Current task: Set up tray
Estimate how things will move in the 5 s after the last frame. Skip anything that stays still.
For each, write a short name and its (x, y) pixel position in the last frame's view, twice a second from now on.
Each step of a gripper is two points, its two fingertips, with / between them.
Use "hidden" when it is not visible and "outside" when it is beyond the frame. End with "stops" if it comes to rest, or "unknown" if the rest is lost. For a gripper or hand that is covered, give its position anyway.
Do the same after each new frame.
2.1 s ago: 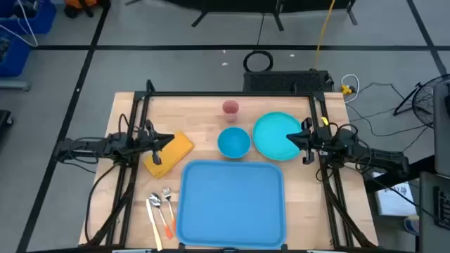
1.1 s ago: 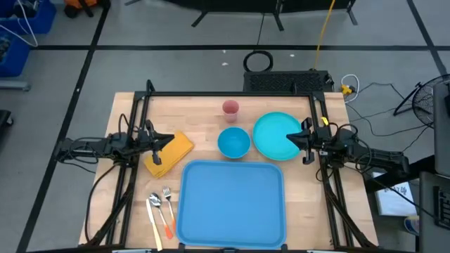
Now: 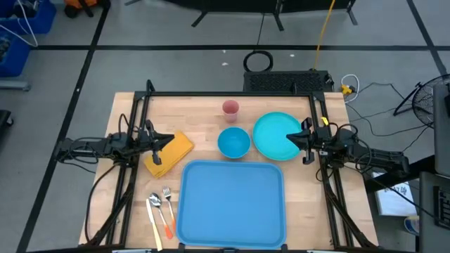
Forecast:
robot's right gripper: (285, 138)/(285, 138) (284, 138)/(284, 138) (285, 138)/(285, 138) (285, 138)/(285, 138) (285, 137)/(285, 137) (290, 115)/(290, 115) (297, 109)/(297, 109) (294, 114)/(298, 110) (288, 115)/(295, 107) (287, 120)/(294, 112) (288, 122)/(291, 118)

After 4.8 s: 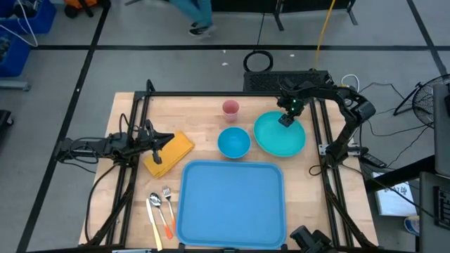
teal plate: (279, 134) (277, 134) (279, 120) (275, 119) (267, 169) (261, 194) (257, 209) (256, 209) (255, 207) (255, 205) (255, 204)
robot's right gripper: (287, 123)/(292, 117) (291, 120)/(291, 119) (297, 104)/(297, 104) (295, 102)/(295, 102) (279, 141)/(279, 141) (262, 171)/(262, 171) (259, 179)/(259, 179) (258, 178)/(258, 178) (257, 176)/(257, 176) (260, 175)/(260, 175) (261, 179)/(262, 174)

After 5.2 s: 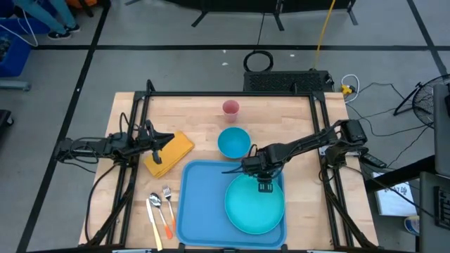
blue bowl: (233, 143) (233, 143) (233, 143) (233, 143) (233, 143) (233, 143) (233, 143) (234, 143) (234, 143) (235, 144) (242, 163)
robot's left gripper: (174, 134)/(174, 136) (174, 134)/(174, 136) (174, 133)/(174, 135) (179, 123)/(179, 125) (225, 130)/(225, 133) (248, 118)/(247, 132) (243, 122)/(240, 135) (241, 125)/(238, 137) (241, 130)/(240, 133) (244, 128)/(244, 129) (250, 156)/(250, 156)
robot's right gripper: (261, 178)/(261, 173) (257, 174)/(257, 173) (274, 161)/(274, 161) (277, 160)/(277, 160) (278, 162)/(278, 162) stops

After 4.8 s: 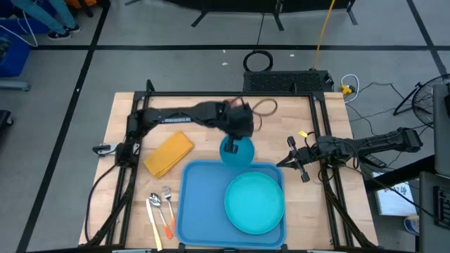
blue bowl: (237, 151) (250, 180) (253, 196) (252, 201) (253, 204) stops
robot's left gripper: (246, 136)/(246, 137) (261, 172)/(261, 172) (255, 178)/(255, 179) (256, 186)/(256, 186) (256, 187)/(256, 188) (258, 186)/(258, 190) (256, 176)/(255, 183) (215, 159)/(214, 159) (187, 145)/(187, 145) (178, 142)/(178, 142) (180, 139)/(180, 141)
robot's right gripper: (277, 165)/(277, 165) (277, 164)/(277, 164) (277, 164)/(277, 164) (277, 164)/(277, 164) (276, 164)/(276, 164) (276, 165)/(276, 165) (276, 165)/(276, 165) (276, 165)/(276, 165) (276, 165)/(276, 165) (276, 164)/(276, 164) (273, 147)/(273, 147)

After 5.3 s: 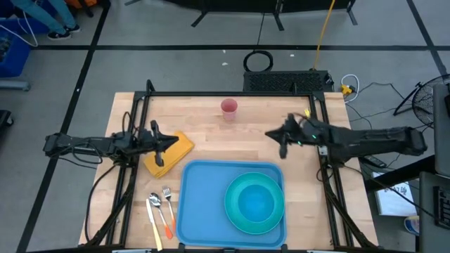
pink cup: (229, 109) (229, 109) (229, 109) (229, 109) (229, 109) (231, 110) (230, 114) (225, 135) (217, 169) (216, 182) (218, 179)
robot's right gripper: (265, 132)/(265, 132) (245, 96)/(245, 96) (231, 92)/(232, 90) (229, 101)/(233, 92) (230, 103)/(233, 94) (232, 108)/(235, 100) (229, 106)/(229, 106) (224, 117)/(224, 117) (215, 169)/(215, 169) (213, 177)/(213, 177) (218, 172)/(218, 172)

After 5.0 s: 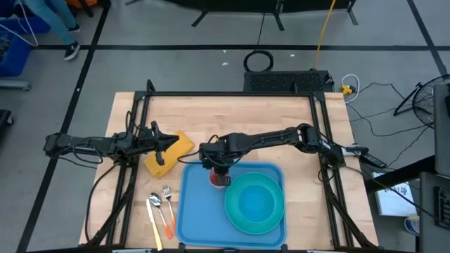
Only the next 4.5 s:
robot's left gripper: (179, 136)/(179, 138) (179, 136)/(179, 138) (179, 136)/(179, 138) (179, 137)/(179, 138) (179, 138)/(180, 139) (179, 138)/(180, 139) (179, 138)/(180, 139) (179, 133)/(179, 134) (176, 123)/(177, 124) (180, 128)/(183, 134)
robot's right gripper: (218, 172)/(218, 172) (217, 172)/(217, 172) (217, 172)/(217, 171) (216, 174)/(216, 168) (218, 166)/(217, 156) (253, 161)/(253, 160) (272, 150)/(272, 150) (273, 140)/(273, 140) stops

